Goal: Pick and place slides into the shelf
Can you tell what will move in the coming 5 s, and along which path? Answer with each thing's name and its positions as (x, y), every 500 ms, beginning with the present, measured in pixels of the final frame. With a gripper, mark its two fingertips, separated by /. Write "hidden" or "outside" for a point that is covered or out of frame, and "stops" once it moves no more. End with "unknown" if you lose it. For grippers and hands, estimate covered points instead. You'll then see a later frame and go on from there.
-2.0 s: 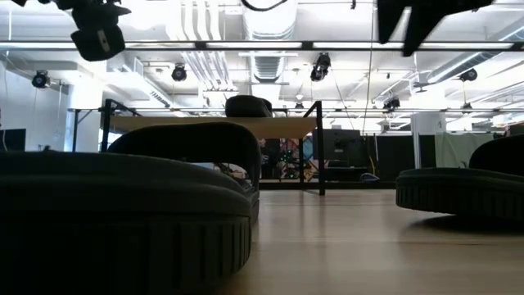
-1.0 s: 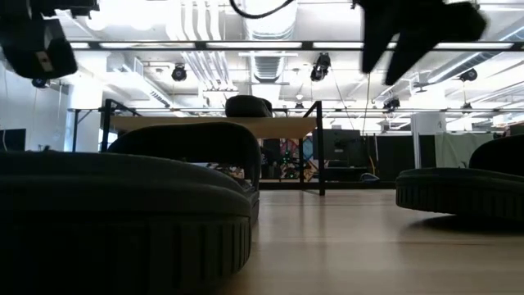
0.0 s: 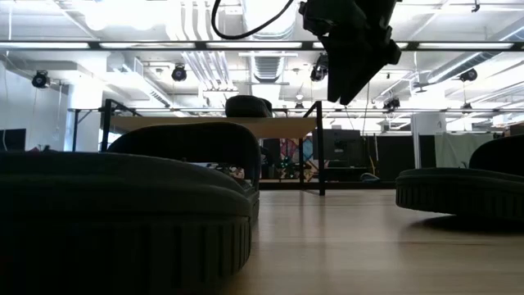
black slide sandal: hidden hidden hidden hidden (7, 135) (39, 134) (72, 133) hidden hidden hidden hidden
robot's left gripper: outside outside outside outside outside (87, 98)/(87, 99) (137, 132)/(137, 132) (153, 145)/(154, 151) (147, 150)/(148, 161) (142, 110)/(142, 111) (81, 96)/(80, 95)
robot's right gripper: (332, 102)/(342, 105) (342, 111)/(350, 113) (351, 118)/(358, 120) (350, 118)/(357, 120) (346, 120)/(354, 121) (339, 115)/(349, 116) (337, 109)/(348, 111) stops

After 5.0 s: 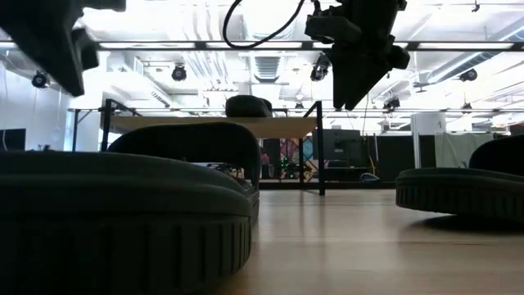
robot's left gripper: (81, 96)/(80, 95) (76, 174)/(76, 174) (127, 177)/(128, 177) (156, 168)/(157, 169) (166, 161)/(167, 161) (117, 120)/(117, 119) (34, 88)/(35, 87) (43, 86)/(43, 85) (42, 99)/(42, 99) (40, 107)/(40, 106) (40, 100)/(40, 100)
robot's right gripper: (338, 109)/(346, 110) (337, 109)/(345, 109) (339, 108)/(346, 108) (340, 107)/(348, 108) (340, 107)/(349, 108) (349, 107)/(356, 110) (304, 83)/(304, 83) (258, 92)/(258, 92) (230, 110)/(230, 110) (130, 96)/(130, 96) (124, 107)/(124, 107)

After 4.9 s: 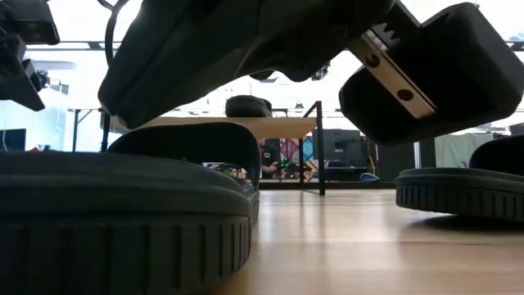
black slide sandal: (124, 211) (124, 211) (124, 211) (124, 211) (124, 212) (138, 210) (178, 186) (133, 102) (141, 31) (179, 45) (196, 77)
robot's left gripper: (40, 101)/(40, 100) (41, 102)/(41, 101) (41, 101)/(41, 100) (41, 101)/(41, 100) (41, 103)/(40, 102) (40, 103)/(40, 103) (40, 103)/(39, 103) (39, 103)/(39, 103) (66, 68)/(66, 67) (87, 28)/(86, 27) (94, 22)/(94, 22)
robot's right gripper: (124, 107)/(124, 107) (111, 89)/(111, 89) (227, 32)/(234, 39) (227, 43)/(247, 71) (206, 111)/(227, 115) (205, 148)/(221, 137) (208, 146)/(216, 139) (195, 125)/(195, 125) (187, 3)/(188, 4) (198, 41)/(198, 40) (215, 77)/(215, 76)

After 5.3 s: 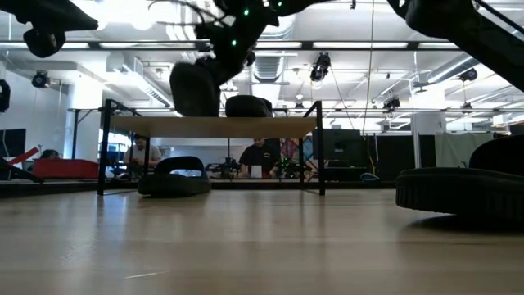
black slide sandal: (195, 90) (199, 100) (199, 103) stops
robot's left gripper: (96, 22)/(96, 21) (97, 22)/(97, 21) (97, 22)/(97, 21) (96, 21)/(96, 21) (97, 21)/(96, 20) (99, 14)/(99, 14) (101, 12)/(100, 11) (100, 11)/(100, 10) (100, 12)/(100, 11) (99, 21)/(99, 20) (99, 25)/(98, 24)
robot's right gripper: (212, 87)/(212, 87) (216, 96)/(216, 96) (210, 100)/(216, 97) (200, 94)/(209, 90) (237, 64)/(246, 64) (284, 97)/(286, 96) (275, 119)/(276, 119) (269, 122)/(270, 123) (275, 105)/(276, 105) (299, 75)/(300, 75) (364, 85)/(366, 85)

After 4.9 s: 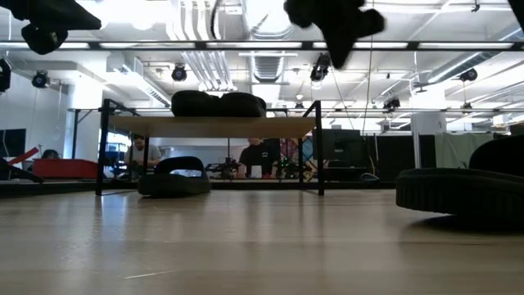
black slide sandal: (475, 182) (475, 182) (475, 182) (470, 181) (428, 161) (297, 87) (250, 127) (251, 156) (264, 181) stops
robot's left gripper: (99, 25)/(98, 24) (97, 25)/(97, 24) (96, 26)/(96, 25) (94, 26)/(94, 25) (94, 26)/(94, 25) (94, 26)/(94, 25) (95, 25)/(94, 24) (95, 25)/(94, 24) (95, 23)/(95, 22) (88, 64)/(88, 63) (84, 72)/(84, 71)
robot's right gripper: (338, 70)/(340, 71) (489, 107)/(507, 99) outside outside (436, 139)/(436, 138) (293, 85)/(293, 85) (255, 114)/(255, 114) (256, 147)/(257, 143) (241, 116)/(249, 113) (223, 62)/(233, 65) outside

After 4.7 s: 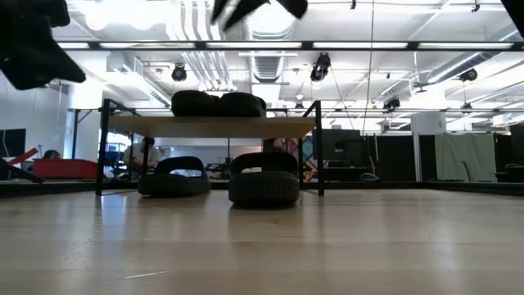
robot's left gripper: (81, 81)/(81, 81) (91, 95)/(90, 94) (116, 133)/(116, 133) (153, 150)/(153, 150) (169, 123)/(169, 122) (172, 140)/(173, 139) (162, 176)/(163, 176) (148, 173)/(148, 172) (154, 155)/(154, 155) (157, 166)/(158, 166) (178, 173)/(178, 173)
robot's right gripper: (216, 26)/(224, 31) outside (285, 15)/(285, 15) (311, 22)/(311, 22) (343, 12)/(343, 12) (395, 48)/(395, 48) (410, 61)/(410, 61) (408, 65)/(408, 65) (404, 67)/(404, 67) stops

